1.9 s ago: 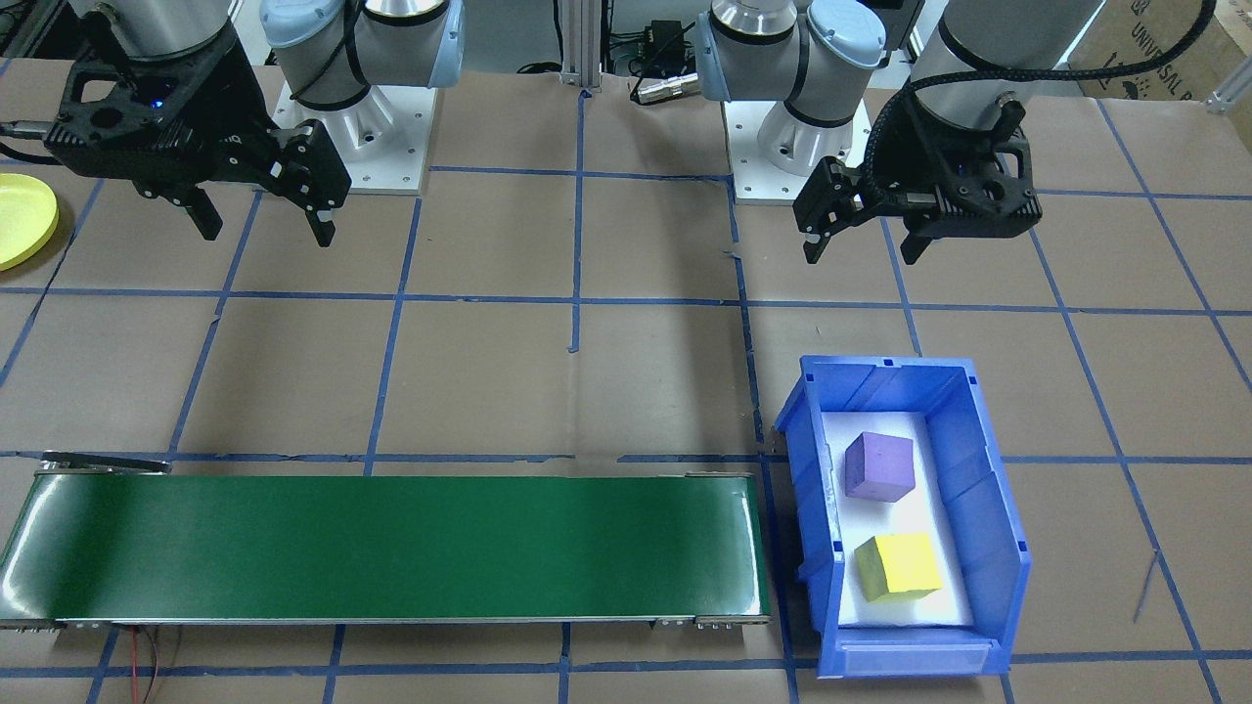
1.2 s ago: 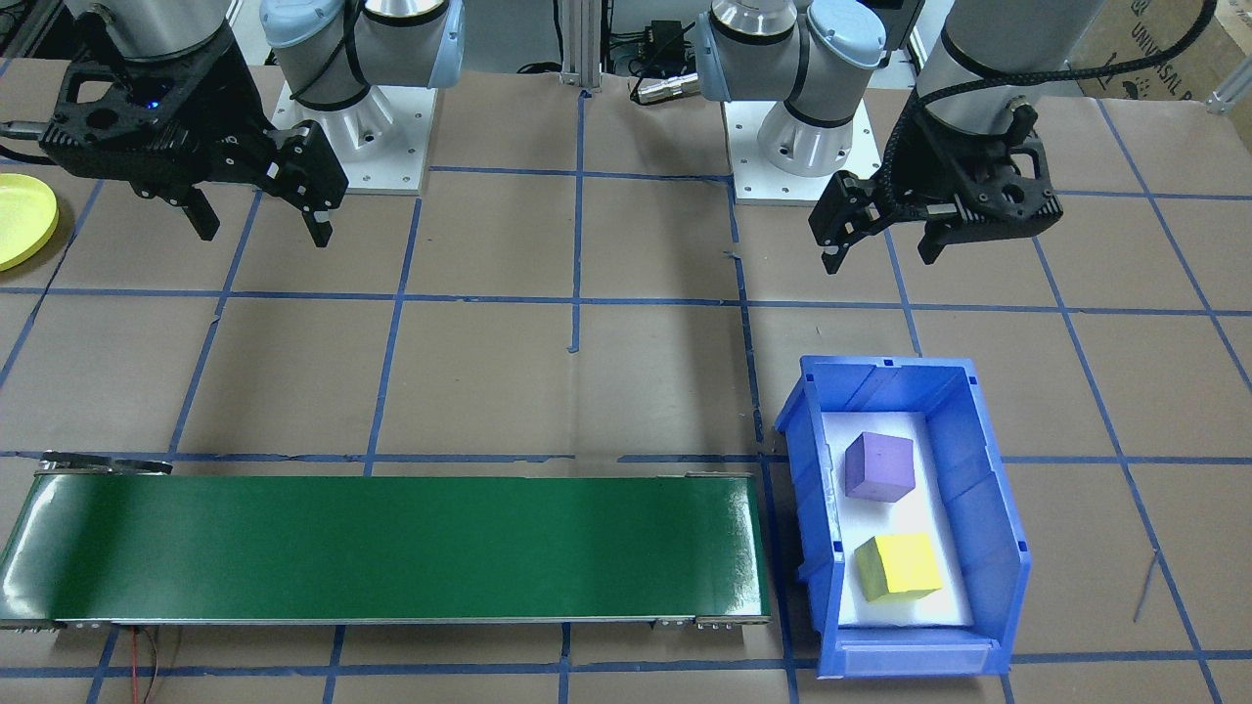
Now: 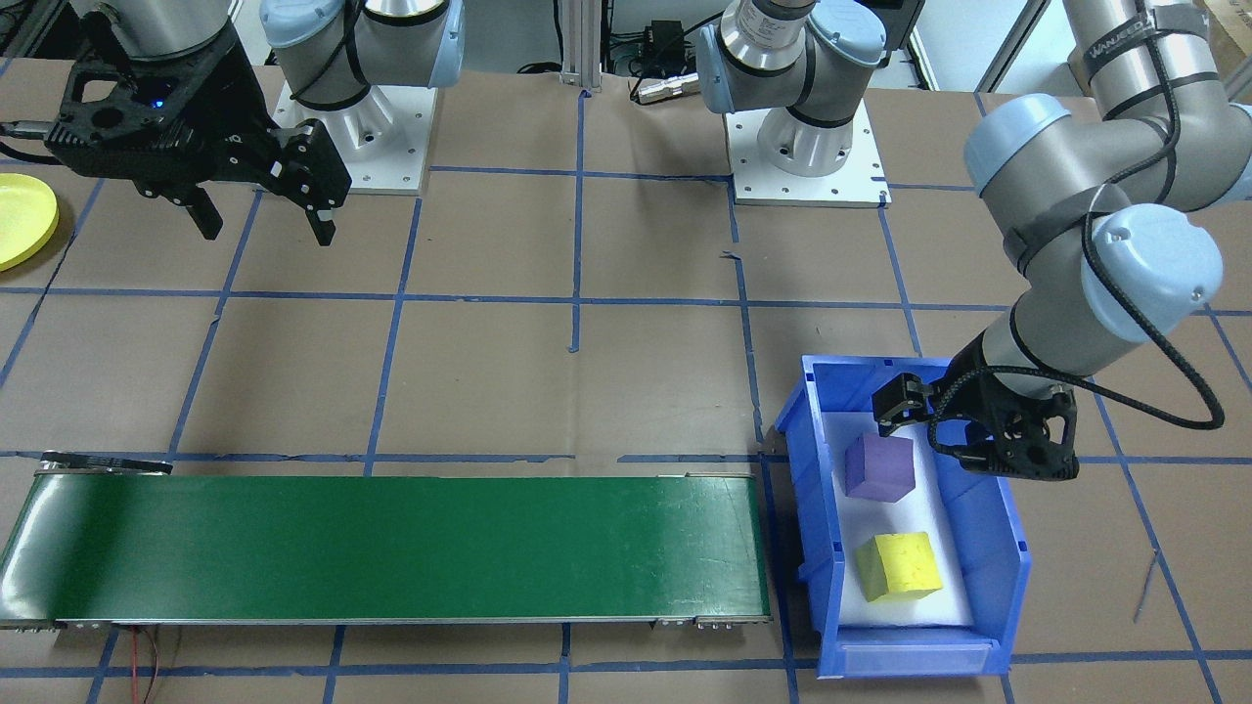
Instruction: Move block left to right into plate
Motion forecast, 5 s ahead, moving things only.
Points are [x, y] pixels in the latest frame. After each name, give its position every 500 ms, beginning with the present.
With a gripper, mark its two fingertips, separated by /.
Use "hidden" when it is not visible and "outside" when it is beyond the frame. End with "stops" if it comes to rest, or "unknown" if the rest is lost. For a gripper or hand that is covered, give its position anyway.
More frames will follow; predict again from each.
purple block: [878, 465] [878, 465] [896, 472] [916, 479] [917, 488] [809, 510] [701, 531] [683, 539] [656, 541] [619, 540] [587, 540]
left gripper: [211, 239]/[325, 244] [211, 239]/[325, 244] [211, 239]/[325, 244] [211, 239]/[325, 244] [211, 239]/[325, 245] [210, 239]/[324, 245] [209, 239]/[323, 246] [209, 239]/[323, 246] [218, 261]/[328, 267] [233, 301]/[338, 301] [250, 331]/[348, 327]
right gripper: [884, 430]/[953, 444] [872, 452]/[930, 476] [881, 460]/[942, 478] [892, 467]/[958, 476] [885, 476]/[955, 478] [779, 494]/[846, 498] [672, 512]/[736, 517] [658, 510]/[733, 524] [717, 522]/[793, 534] [825, 545]/[895, 549] [888, 565]/[955, 563]

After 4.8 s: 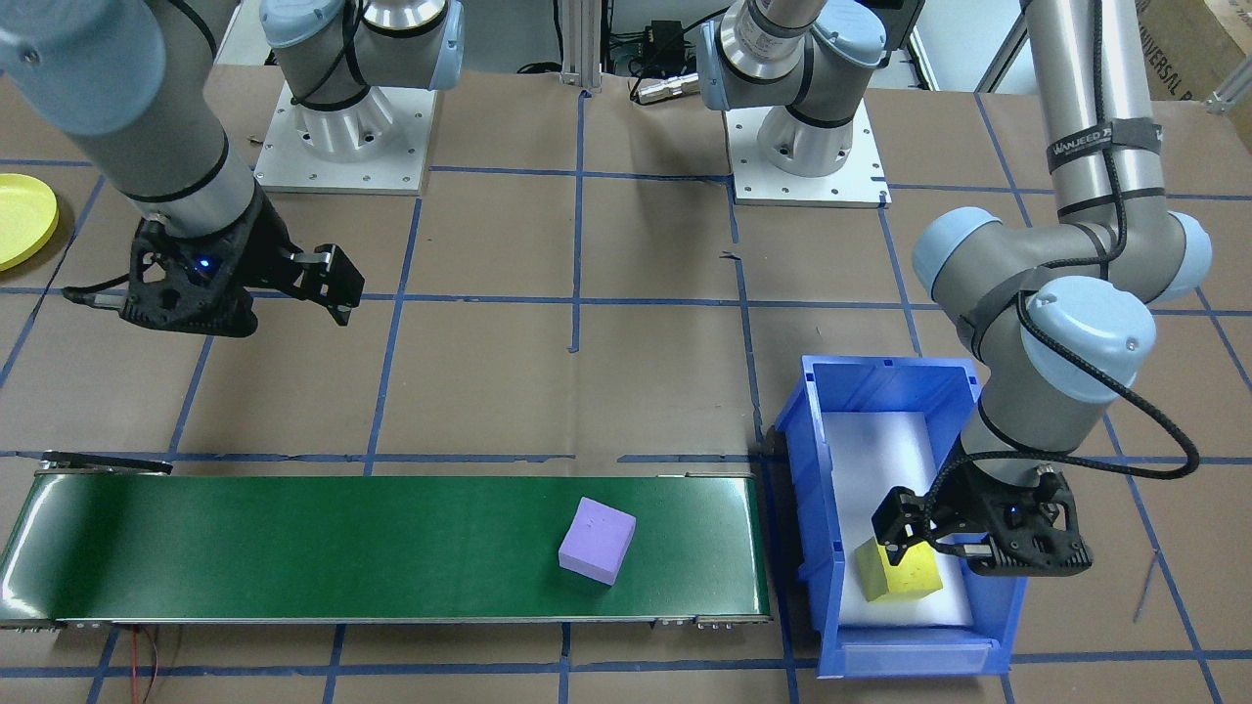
purple block: [597, 540] [572, 540] [547, 540] [512, 541] [474, 542] [439, 542] [405, 542] [378, 542] [351, 542] [306, 542] [275, 542]
yellow block: [898, 565] [898, 565] [898, 565] [907, 557] [918, 547] [810, 538] [686, 528] [663, 531] [644, 534] [603, 534] [575, 534]
left gripper: [243, 325]/[344, 323] [262, 342]/[355, 333] [282, 358]/[366, 344] [217, 427]/[320, 399] [132, 508]/[260, 465] [128, 516]/[210, 499] [137, 513]/[162, 529] [151, 501]/[173, 516] [164, 489]/[186, 503] stops
right gripper: [892, 559]/[959, 557] [882, 574]/[950, 572] [872, 588]/[941, 588] [888, 581]/[952, 582] [911, 569]/[968, 572] [797, 554]/[852, 561] [665, 538]/[718, 550] [655, 539]/[730, 555] [655, 537]/[752, 558] [767, 448]/[876, 462] [821, 348]/[928, 353]

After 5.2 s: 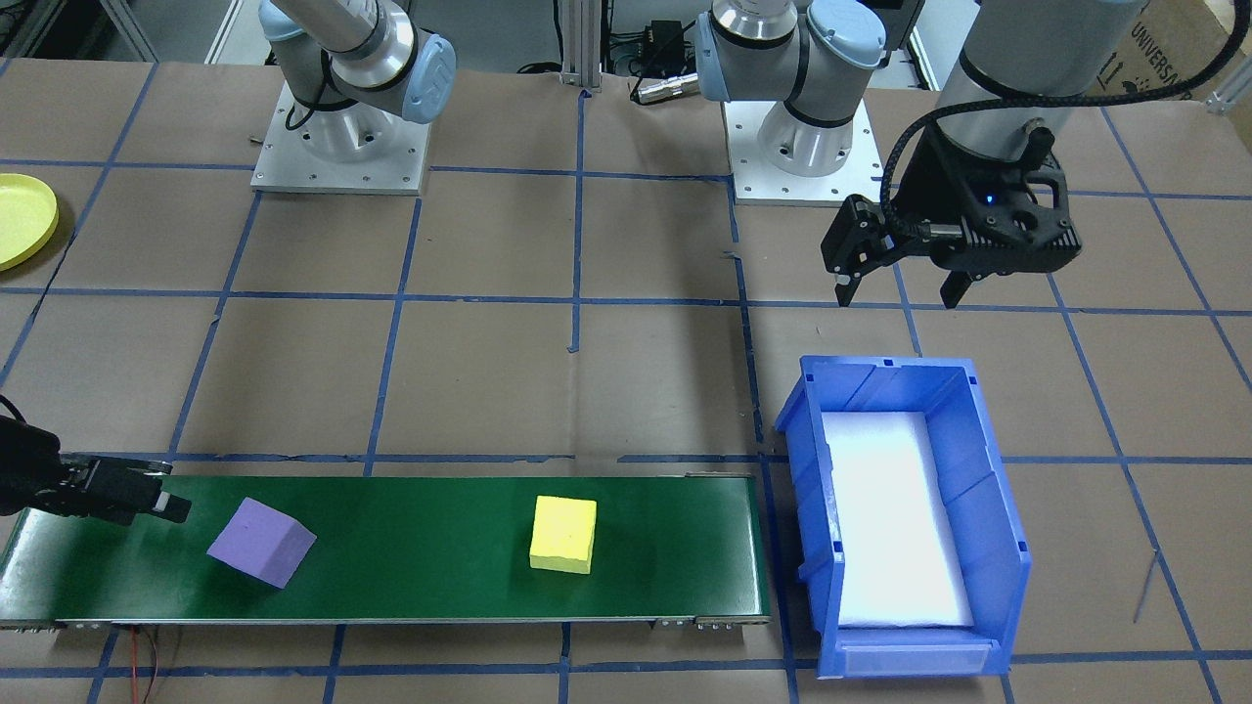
purple block: [262, 542] [233, 542] [204, 542] [186, 539] [179, 533] [140, 528] [96, 524] [59, 520] hidden hidden hidden
yellow block: [563, 534] [534, 534] [505, 534] [470, 534] [431, 534] [400, 534] [370, 534] [341, 534] [314, 534] [280, 534] [246, 534]
left gripper: [166, 495]/[190, 512] [169, 507]/[192, 527] [171, 518]/[194, 542] [180, 524]/[202, 550] [194, 524]/[214, 551] [162, 514]/[178, 540] [123, 503]/[136, 527] [90, 493]/[100, 516] outside outside outside

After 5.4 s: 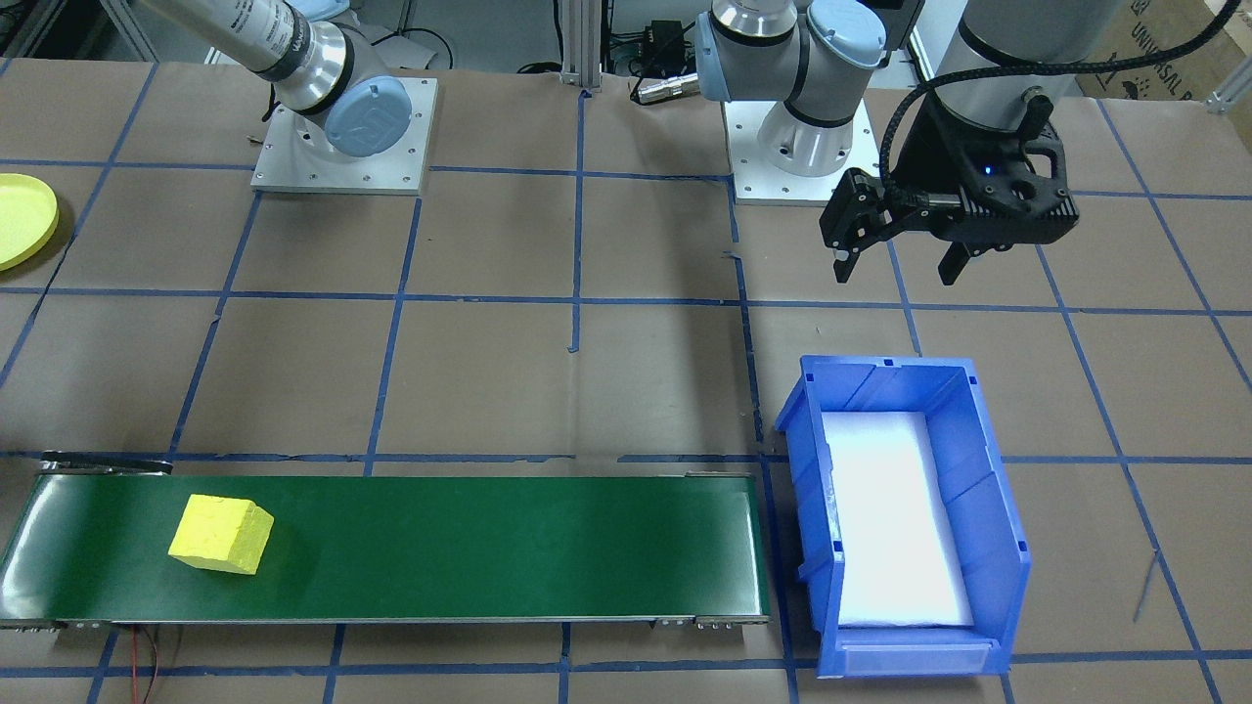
yellow block: [221, 534] [185, 534] [156, 534] [137, 534] [114, 530] [84, 529] hidden hidden hidden hidden hidden
left gripper: outside outside outside [92, 524]/[110, 550] [136, 514]/[155, 539] [115, 507]/[132, 532] outside outside outside outside outside
right gripper: [841, 282]/[947, 284] [828, 279]/[933, 280] [817, 277]/[921, 276] stops

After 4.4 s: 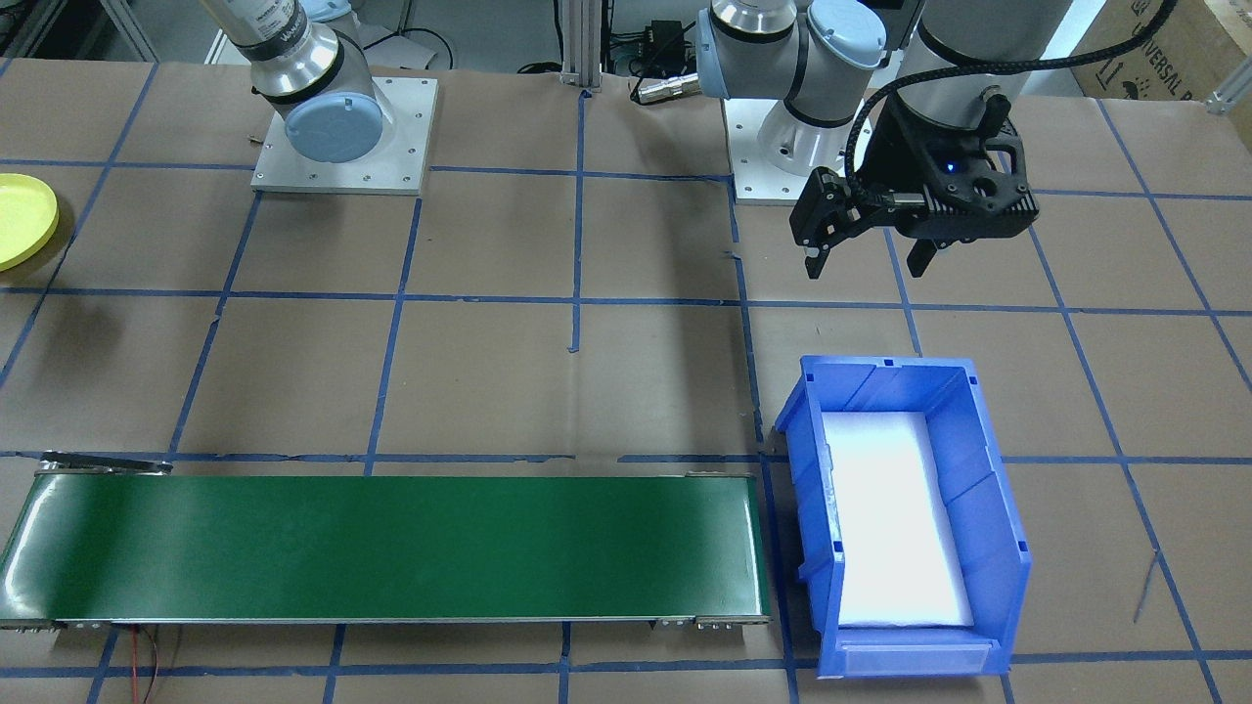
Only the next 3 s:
left gripper: outside outside outside outside [12, 215]/[20, 254] [77, 224]/[117, 253] [185, 238]/[277, 251]

